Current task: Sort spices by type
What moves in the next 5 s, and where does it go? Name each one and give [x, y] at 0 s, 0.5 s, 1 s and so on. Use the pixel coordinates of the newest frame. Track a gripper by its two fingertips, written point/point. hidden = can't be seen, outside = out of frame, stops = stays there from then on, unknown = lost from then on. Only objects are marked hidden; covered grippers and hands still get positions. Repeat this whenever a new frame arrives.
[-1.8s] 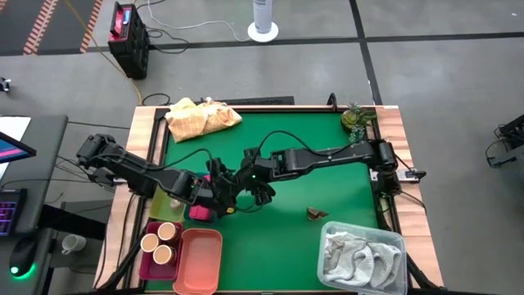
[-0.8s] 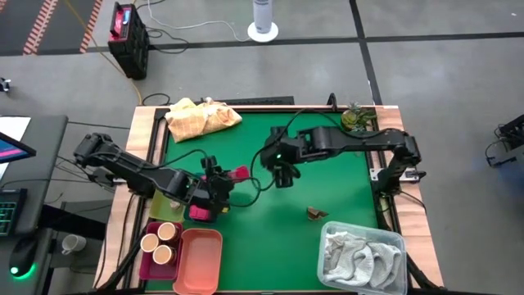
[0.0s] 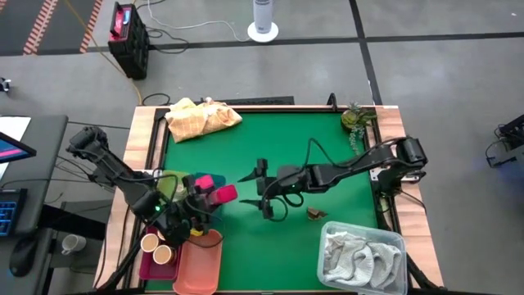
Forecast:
pink spice container: [221, 196] [218, 189] [218, 189] [218, 189] [217, 188] [216, 187] [212, 181] [211, 179] [213, 182] [217, 186] [216, 187]
robot's left gripper: [219, 191]/[222, 202] [217, 187]/[221, 197] [216, 186]/[221, 195] [217, 188]/[223, 197] [217, 188]/[222, 197] [215, 185]/[222, 194] [211, 177]/[218, 186] [209, 176]/[216, 184] [214, 185]/[220, 193] stops
robot's right gripper: [241, 201]/[239, 182] [231, 195]/[232, 176] [230, 190]/[232, 173] [231, 193]/[232, 176] [231, 188]/[228, 173] [232, 182]/[227, 167] [229, 170]/[224, 155] [229, 181]/[223, 168] [228, 189]/[223, 177] [228, 190]/[223, 177] [224, 187]/[220, 178]

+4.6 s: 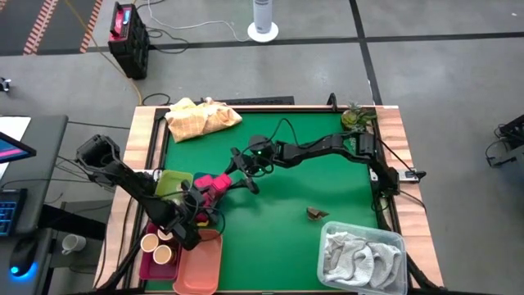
robot's left gripper: [217, 187]/[223, 195] [216, 185]/[224, 196] [217, 185]/[226, 199] [219, 179]/[227, 194] [220, 180]/[225, 191] [220, 181]/[226, 192] [213, 180]/[221, 188] stops
robot's right gripper: [228, 189]/[222, 177] [224, 187]/[220, 178] [225, 191]/[220, 182] [225, 189]/[221, 180] [226, 190]/[222, 180] [227, 186]/[224, 173] [223, 181]/[222, 167] [224, 179]/[223, 165] [226, 178]/[225, 164] [232, 182]/[231, 169] [229, 185]/[228, 171]

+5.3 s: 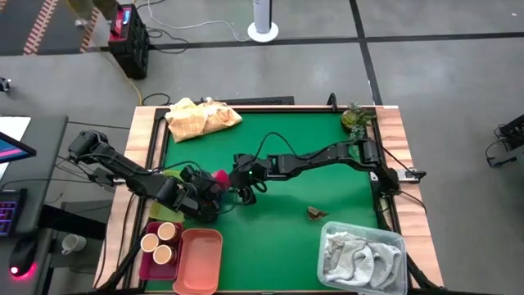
pink spice container: [217, 182] [217, 184] [218, 186] [218, 188] [217, 190] [216, 192] [214, 196] stops
robot's left gripper: [212, 179]/[221, 191] [211, 178]/[219, 192] [211, 180]/[218, 195] [208, 176]/[215, 191] [204, 173]/[211, 187] [205, 173]/[212, 187] [206, 175]/[213, 190] stops
robot's right gripper: [230, 191]/[227, 177] [230, 195]/[228, 181] [230, 195]/[228, 181] [230, 197]/[227, 183] [229, 201]/[226, 186] [227, 203]/[224, 189] [226, 206]/[222, 191] stops

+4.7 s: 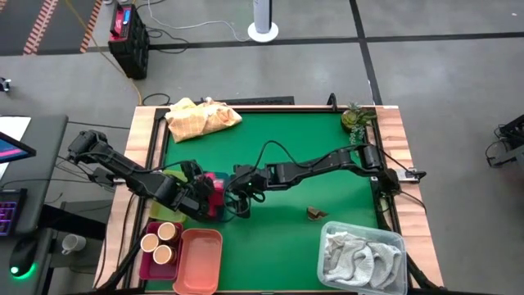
pink spice container: [214, 197] [214, 198] [218, 191] [218, 188] [218, 187] [218, 186] [218, 184] [216, 185] [215, 185] [213, 186] [211, 183]
dark blue bin: [211, 197] [211, 197] [214, 193] [215, 188] [214, 187] [213, 186] [212, 186] [211, 187] [210, 188] stops
pink spice container: [209, 181] [209, 181] [208, 175] [207, 171] [205, 171] [203, 171] [202, 171] hidden hidden hidden hidden
pink spice container: [207, 210] [207, 210] [210, 206] [214, 201] [213, 200] [213, 199] [212, 199] [208, 201] [206, 202] [205, 202] [201, 204]
robot's left gripper: [208, 173]/[212, 189] [208, 177]/[211, 193] [209, 179]/[212, 194] [213, 179]/[215, 196] [215, 172]/[214, 188] [216, 172]/[211, 186] [220, 170]/[215, 184] [217, 165]/[216, 181] [212, 164]/[213, 180] [211, 167]/[211, 183] [215, 170]/[215, 186]
robot's right gripper: [224, 205]/[224, 191] [222, 202]/[223, 189] [221, 185]/[225, 174] [222, 183]/[227, 171] [223, 183]/[228, 171] [226, 187]/[229, 175] [223, 195]/[223, 182] [223, 200]/[224, 189] [219, 198]/[220, 186] [218, 195]/[220, 184] [213, 188]/[215, 178]

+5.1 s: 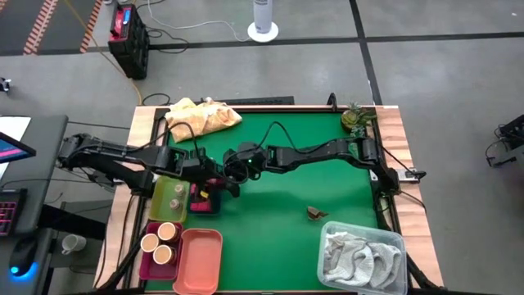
pink spice container: [210, 182] [211, 181] [213, 180] [215, 179] [215, 179] [216, 178] [216, 178] [217, 178] stops
robot's right gripper: [213, 188]/[216, 179] [220, 185]/[221, 173] [223, 190]/[224, 175] [222, 186]/[225, 171] [222, 190]/[225, 170] [222, 189]/[225, 172] [226, 186]/[227, 174] [227, 184]/[226, 172] [229, 184]/[227, 172] [230, 188]/[228, 174] [231, 188]/[228, 170]

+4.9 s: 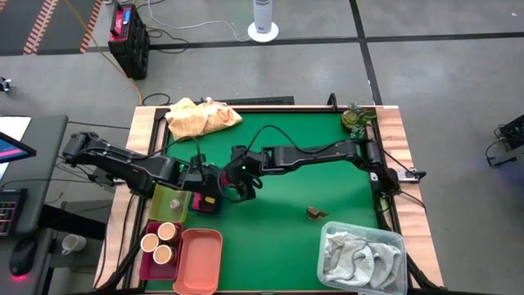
robot's right gripper: [230, 189]/[228, 171] [230, 184]/[228, 167] [230, 183]/[228, 166] [231, 185]/[228, 170] [231, 179]/[229, 170] [228, 184]/[226, 176] [225, 185]/[223, 176] [225, 180]/[223, 171] [225, 174]/[224, 166] [225, 169]/[225, 161] [226, 185]/[224, 176]

